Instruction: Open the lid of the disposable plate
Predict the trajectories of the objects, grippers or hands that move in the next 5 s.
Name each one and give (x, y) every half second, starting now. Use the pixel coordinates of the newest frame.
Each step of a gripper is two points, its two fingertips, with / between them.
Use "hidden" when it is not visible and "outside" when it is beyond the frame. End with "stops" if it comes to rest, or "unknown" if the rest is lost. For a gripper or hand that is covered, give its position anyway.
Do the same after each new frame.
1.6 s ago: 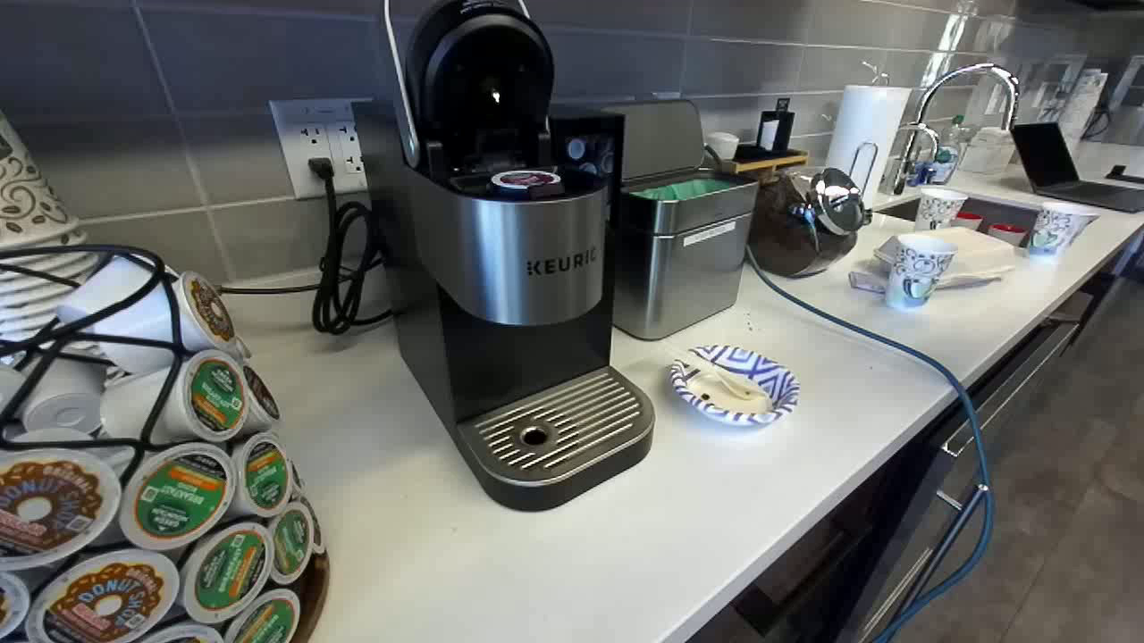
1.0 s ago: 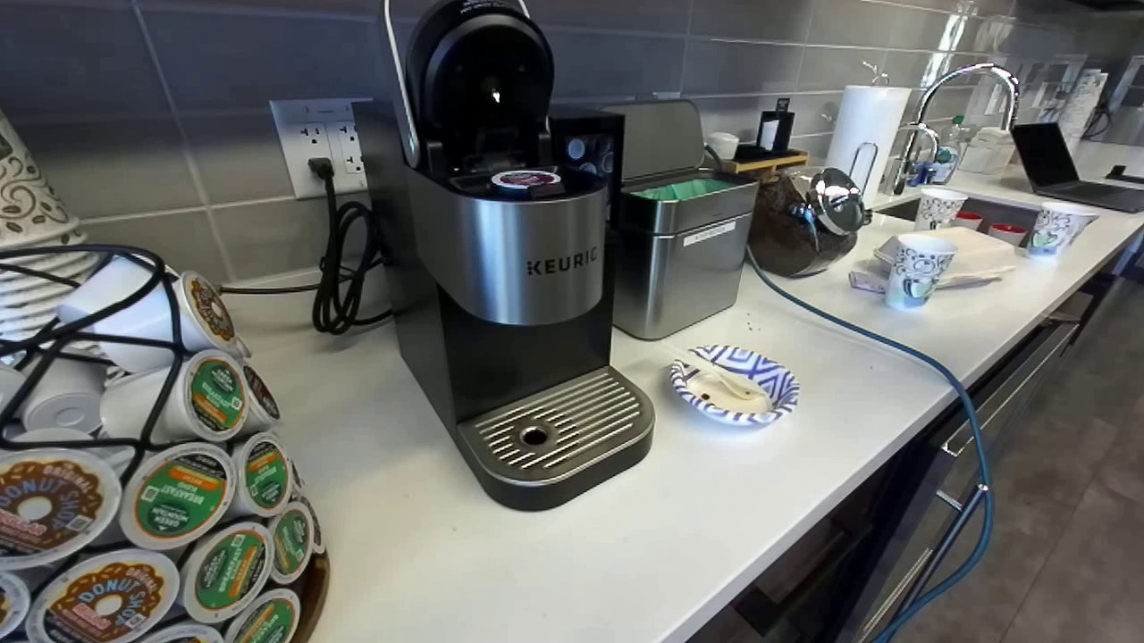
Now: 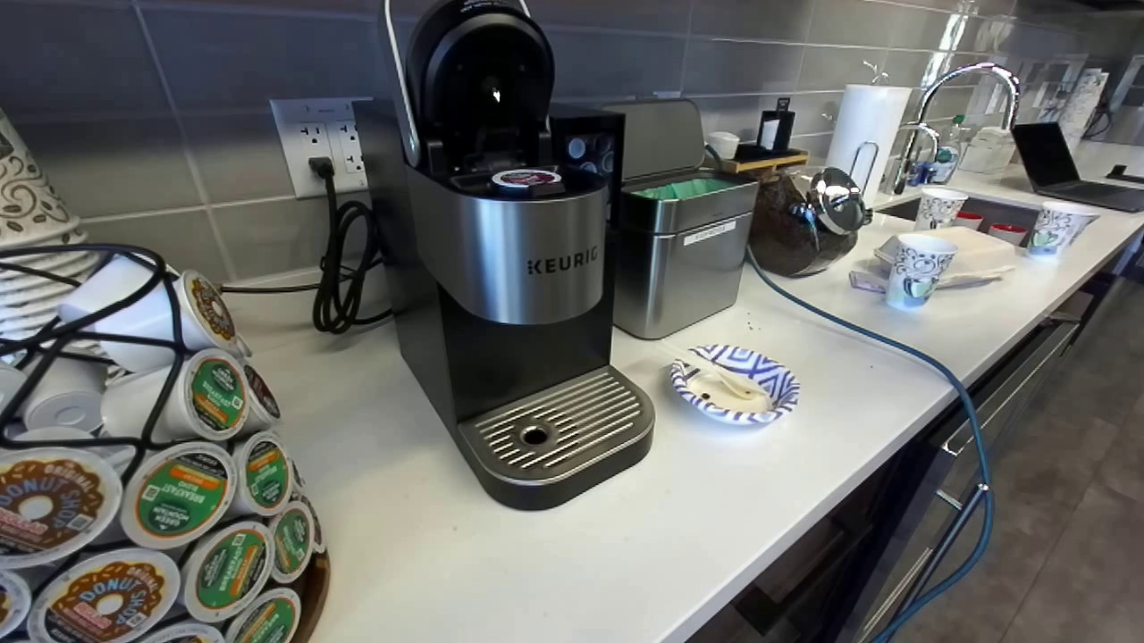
gripper: outside outside outside/(1127, 276) outside/(1095, 270) outside/(1089, 282) (1115, 301)/(1050, 266) (1057, 292)/(1024, 253) (1047, 281)/(1026, 240) (1019, 267)/(1019, 226) (1022, 260)/(1022, 214) (1018, 258)/(1018, 212)

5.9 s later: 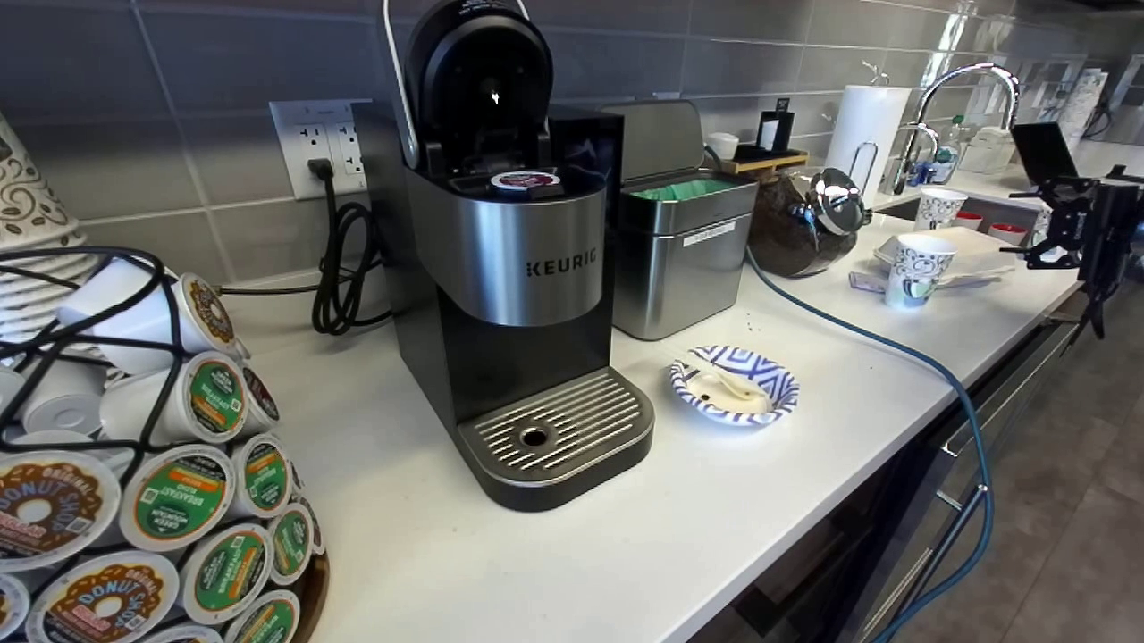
white clamshell food container: (944, 255) (944, 255) (944, 255) (944, 255) (944, 255) (944, 255) (944, 255) (943, 254) (941, 249) (930, 241) (913, 237)
gripper: (1000, 248)/(1009, 199) (1001, 253)/(1008, 207) (1029, 276)/(1019, 234) (1031, 293)/(1014, 252) (1017, 301)/(998, 257) (991, 275)/(977, 230) (988, 282)/(972, 239) (975, 271)/(964, 228) (981, 250)/(973, 206) (956, 212)/(954, 166) (875, 193)/(879, 145)

